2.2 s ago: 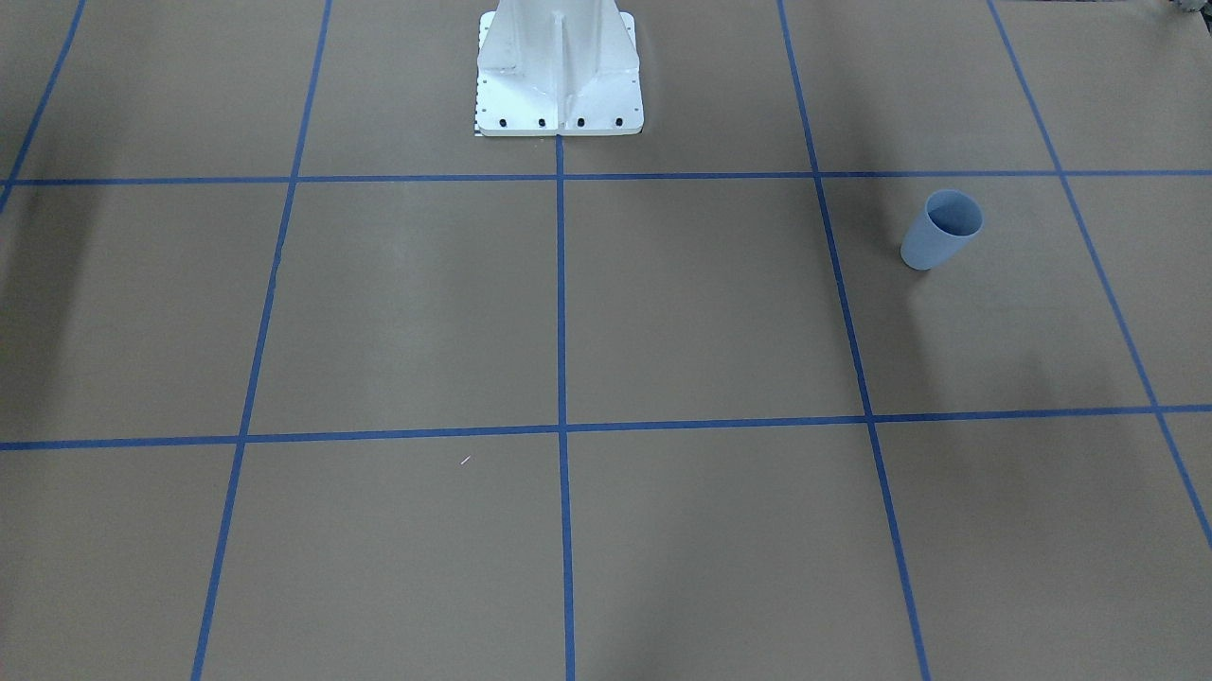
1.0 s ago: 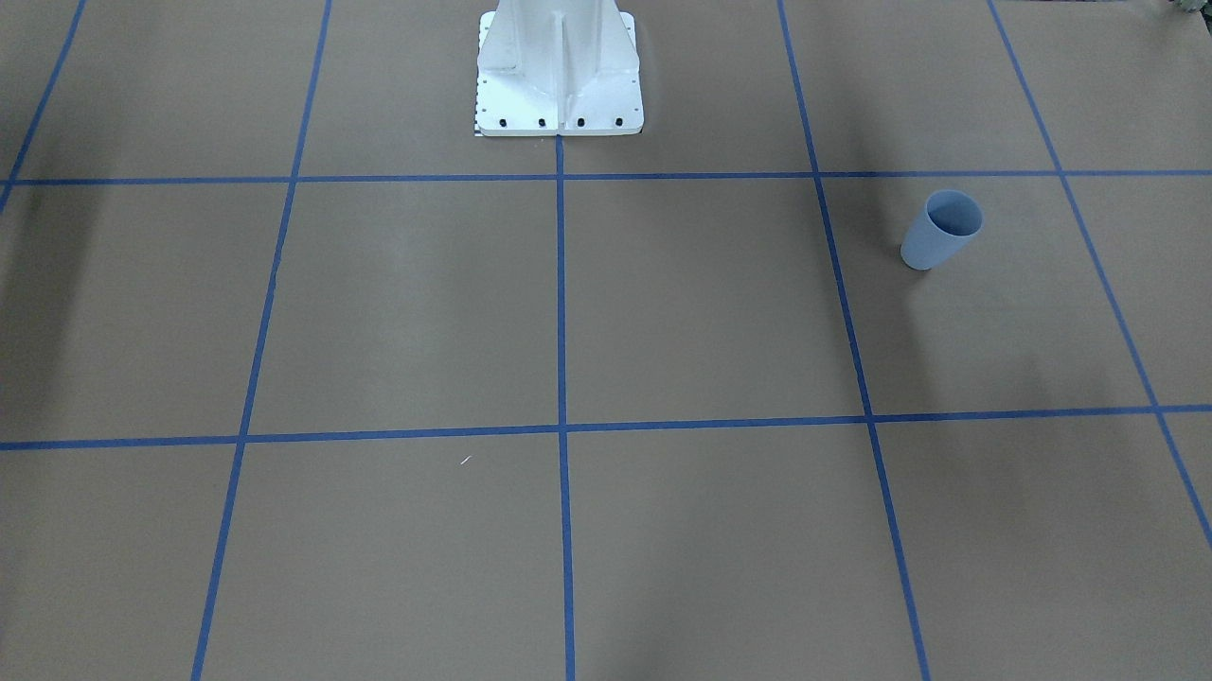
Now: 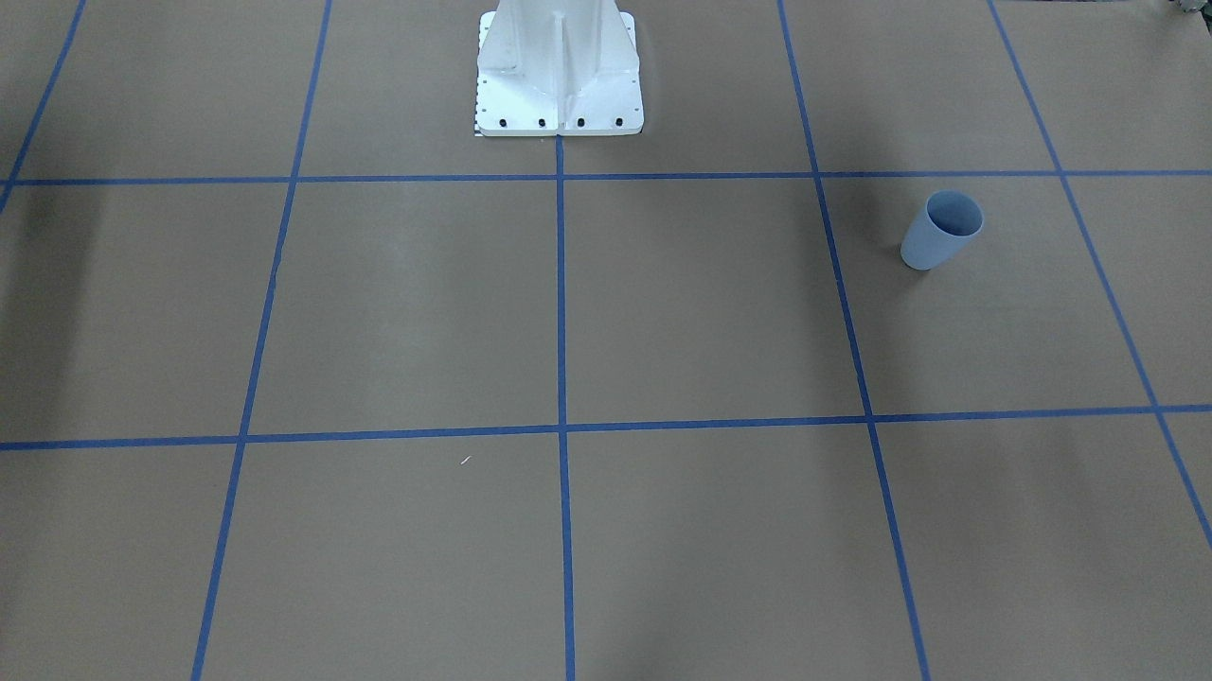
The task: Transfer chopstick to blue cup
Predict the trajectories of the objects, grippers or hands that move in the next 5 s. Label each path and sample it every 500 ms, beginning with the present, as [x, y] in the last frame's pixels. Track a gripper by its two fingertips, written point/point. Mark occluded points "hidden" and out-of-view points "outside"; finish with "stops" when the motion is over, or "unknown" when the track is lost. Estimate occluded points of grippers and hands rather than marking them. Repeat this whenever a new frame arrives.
blue cup: [941, 229] [941, 229] [941, 229] [941, 229] [941, 229] [941, 229] [941, 229] [867, 257] [780, 290] [694, 322] [620, 343]
robot's left gripper: outside outside/[1180, 257] [1127, 214]/[1067, 212] [1051, 200]/[994, 196] [1025, 214]/[969, 212] [1008, 226]/[954, 224] [979, 228]/[941, 226] [953, 224]/[951, 224] [913, 257]/[910, 257] [745, 310]/[742, 311] [620, 338]/[617, 339]

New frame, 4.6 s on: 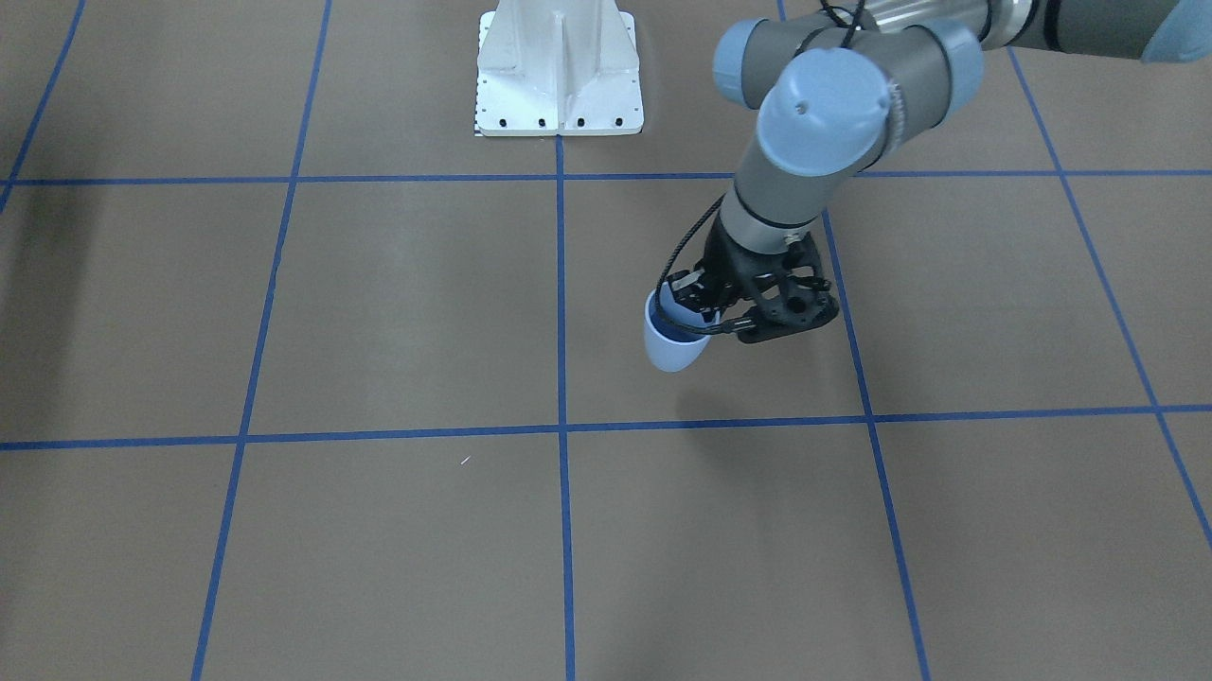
blue cup: [676, 329] [605, 346] [573, 362] [565, 360] stops
robot's left gripper: [712, 315]/[709, 316] [611, 347]/[607, 347] [595, 353]/[592, 354] [587, 344]/[584, 344] [619, 332]/[567, 340] [676, 337]/[599, 350] [714, 320]/[638, 331] [723, 317]/[648, 328] stops

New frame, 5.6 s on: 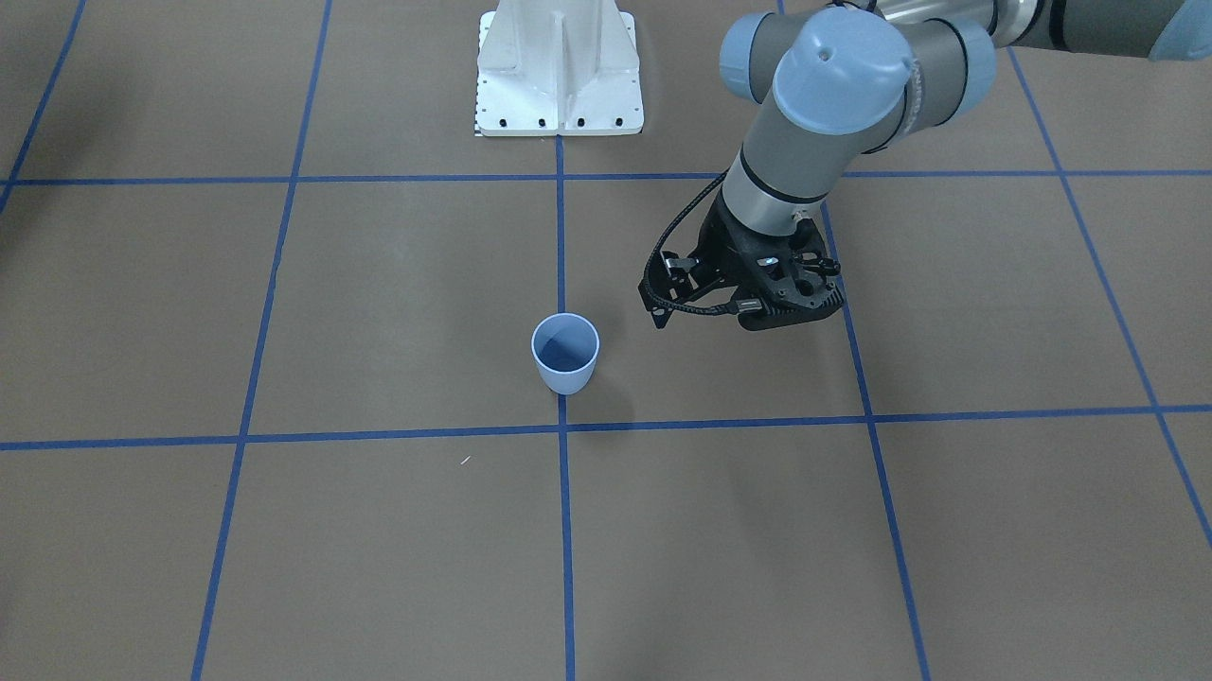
pink chopstick: hidden hidden hidden hidden hidden hidden hidden hidden hidden [492, 241] [550, 254]
robot's left gripper: [732, 310]/[659, 321] [733, 308]/[660, 319] [734, 306]/[660, 317] [739, 299]/[665, 309] [752, 295]/[679, 302] [861, 326]/[784, 326] [1038, 375]/[956, 369] [1192, 416]/[1108, 405] outside/[1160, 413] outside/[1165, 417] outside/[1167, 424]
robot's right gripper: outside outside outside outside outside outside outside [160, 189]/[149, 189] [416, 154]/[407, 155] [512, 176]/[504, 177] [538, 189]/[530, 191]

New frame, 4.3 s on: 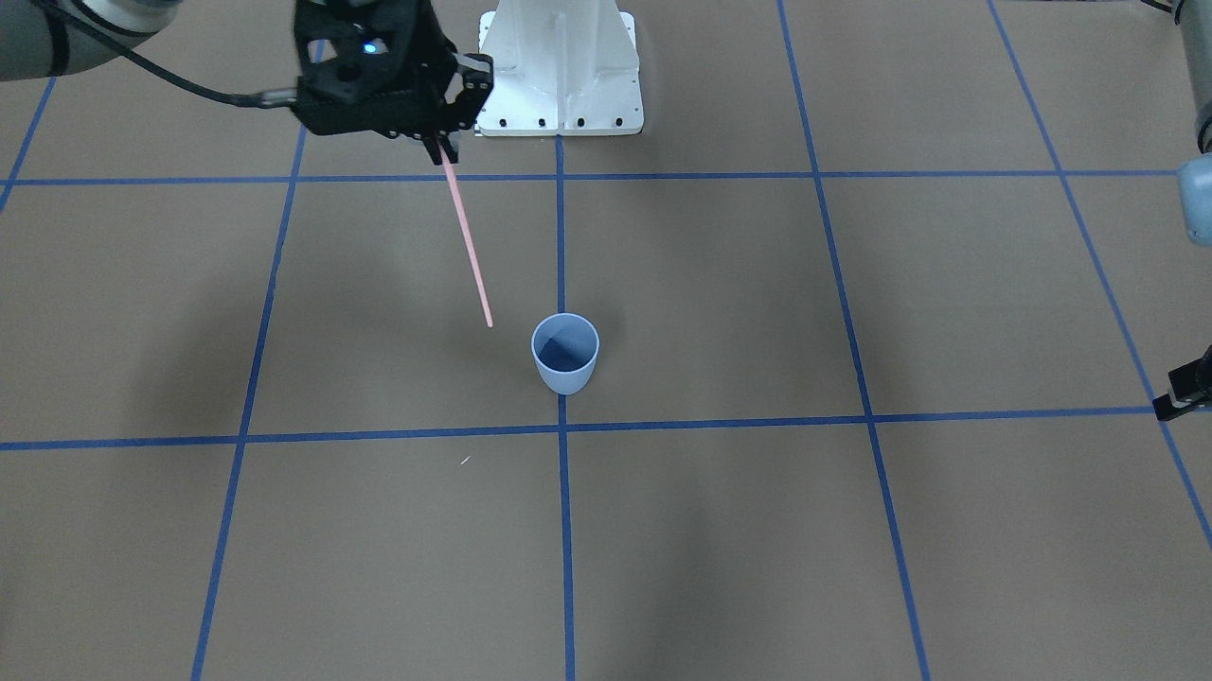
pink chopstick: [466, 236] [541, 248] [553, 264] [557, 280] [560, 296] [549, 306] stops
robot's left gripper: outside/[1163, 416] outside/[1166, 421] outside/[1168, 427] outside/[1168, 427] outside/[1168, 427] outside/[1167, 427] outside/[1168, 427] outside/[1165, 407] outside/[1168, 385] outside/[1196, 358] outside
robot's right gripper: [496, 174]/[488, 175] [532, 183]/[524, 185] [540, 202]/[533, 203] [548, 228]/[541, 229] [549, 244]/[542, 245] [558, 258]/[531, 262] [556, 256]/[475, 265] [340, 292]/[249, 297] [66, 356]/outside outside outside

